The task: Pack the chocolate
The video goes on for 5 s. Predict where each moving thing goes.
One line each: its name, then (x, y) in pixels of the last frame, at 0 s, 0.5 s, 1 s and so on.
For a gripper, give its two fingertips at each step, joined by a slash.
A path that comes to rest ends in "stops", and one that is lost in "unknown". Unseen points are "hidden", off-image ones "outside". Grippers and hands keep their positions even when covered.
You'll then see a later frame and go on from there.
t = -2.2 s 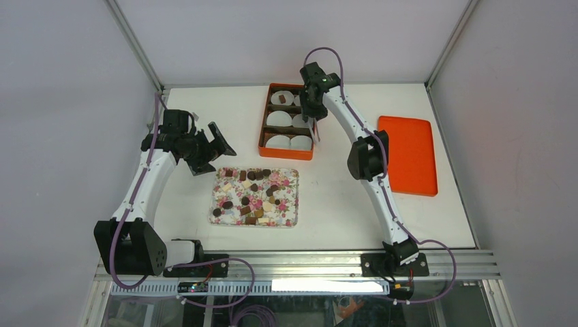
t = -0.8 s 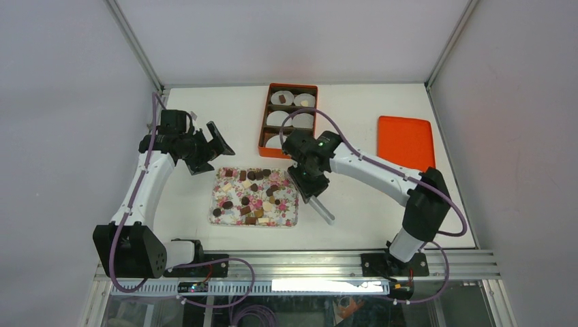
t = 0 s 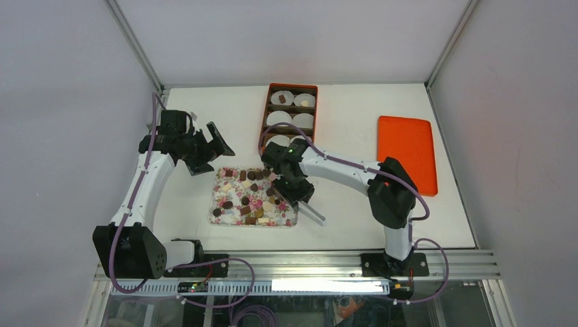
metal tongs: (299, 201) (294, 199) (294, 199) (298, 155) (296, 133) (291, 135) (290, 136) (288, 137) (288, 138) (291, 149) (296, 176)
brown square chocolate: (275, 188) hidden hidden hidden hidden hidden hidden hidden (275, 120) stops
robot's right gripper: (297, 210)/(305, 204) (291, 207)/(298, 201) (292, 205)/(298, 200) (296, 170)/(303, 166) (289, 129)/(296, 126) (290, 137)/(297, 135) (288, 137)/(294, 135) (286, 139)/(293, 137) (285, 139)/(293, 137) (286, 135)/(293, 134) (295, 190)/(301, 187)

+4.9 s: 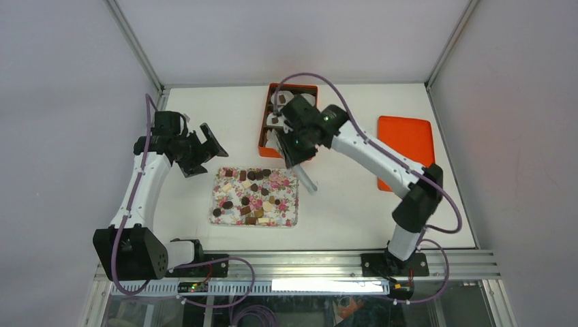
metal tongs: (294, 163) (302, 212) (300, 219) (298, 217) (298, 208) (302, 210) (303, 209) (301, 211) (299, 215) (296, 217) (293, 210)
caramel-coloured chocolate: (272, 199) (272, 199) (272, 199) (272, 199) hidden (275, 187) (275, 187) (275, 187) (275, 187) (275, 187) hidden
robot's right gripper: (289, 164)/(296, 161) (298, 218)/(305, 214) (296, 229)/(303, 224) (294, 225)/(301, 220) (297, 213)/(305, 207) (303, 214)/(311, 209) (302, 211)/(311, 206) (296, 206)/(304, 201) (296, 215)/(305, 210) (295, 223)/(303, 217) (289, 212)/(296, 206)

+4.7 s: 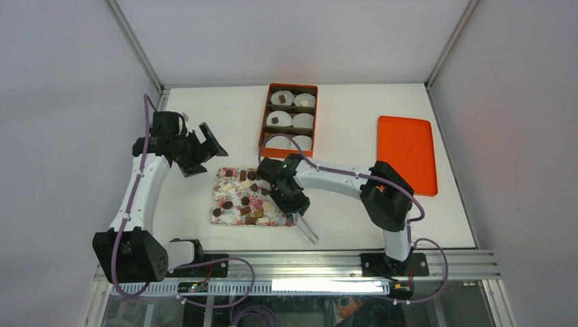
metal tongs: (294, 217) (293, 207) (291, 204) (292, 198) (295, 185) (311, 144) (309, 135) (312, 141) (312, 141) (310, 137) (310, 152)
robot's right gripper: (292, 220)/(300, 215) (290, 208)/(298, 203) (288, 205)/(295, 200) (291, 205)/(297, 201) (293, 187)/(299, 183) (308, 142)/(315, 141) (308, 135)/(314, 134) (310, 141)/(316, 140) stops

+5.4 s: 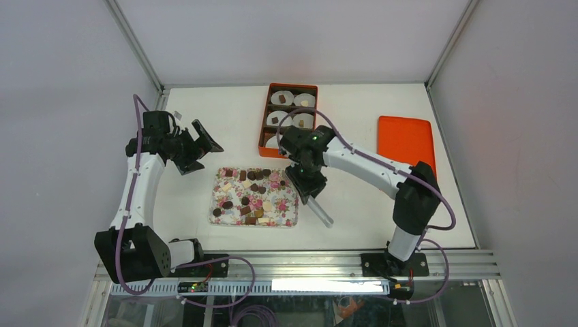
metal tongs: (309, 199) (301, 202) (293, 201) (287, 199) (284, 197) (282, 196) (287, 198) (295, 202) (302, 204) (300, 207) (298, 213)
robot's right gripper: (305, 201)/(312, 198) (296, 206)/(304, 202) (287, 204)/(295, 200) (284, 203)/(292, 199) (281, 203)/(290, 198) (279, 200)/(287, 197) (282, 202)/(289, 198) (293, 205)/(300, 201) (299, 206)/(306, 202) (295, 210)/(302, 206) (299, 219)/(305, 215)

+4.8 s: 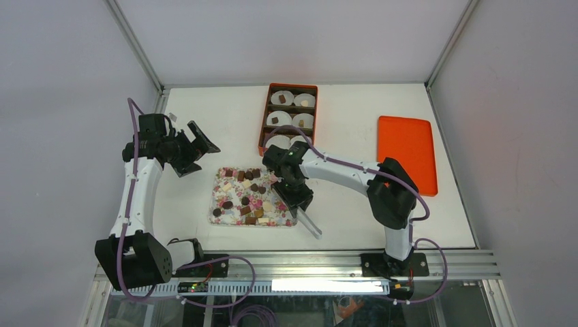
metal tongs: (297, 211) (300, 215) (299, 214) (297, 214) (295, 212) (295, 189) (298, 157) (297, 158) stops
robot's right gripper: (295, 215)/(302, 211) (299, 219)/(305, 215) (297, 219)/(305, 214) (295, 219)/(304, 214) (294, 218)/(301, 213) (292, 194)/(299, 190) (297, 157)/(305, 154) (293, 160)/(300, 157) stops

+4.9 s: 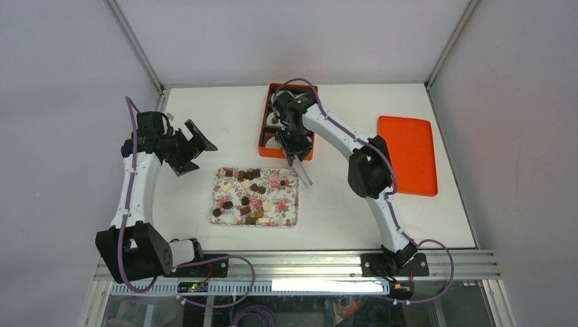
metal tongs: (294, 161) (294, 161) (294, 161) (298, 158) (308, 198) (305, 209) (301, 205) (300, 203) (300, 202) (303, 190) (307, 175)
robot's right gripper: (292, 164)/(299, 162) (291, 165)/(299, 162) (291, 165)/(299, 162) (292, 156)/(301, 153) (309, 216)/(317, 211) (300, 212)/(308, 208) (298, 211)/(306, 206) (296, 207)/(304, 203) (297, 206)/(304, 202) (303, 197)/(309, 194) (312, 170)/(319, 167)

